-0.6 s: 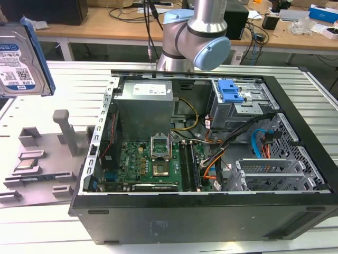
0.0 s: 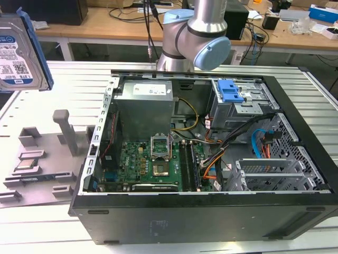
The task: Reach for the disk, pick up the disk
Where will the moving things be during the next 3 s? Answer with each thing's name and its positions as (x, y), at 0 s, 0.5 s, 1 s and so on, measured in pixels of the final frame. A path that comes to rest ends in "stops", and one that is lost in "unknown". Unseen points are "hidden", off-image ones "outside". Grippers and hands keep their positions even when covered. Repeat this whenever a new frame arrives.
hard disk in blue caddy: (14, 53) (12, 48) (11, 43) (9, 39) (14, 39) (20, 39) (25, 39)

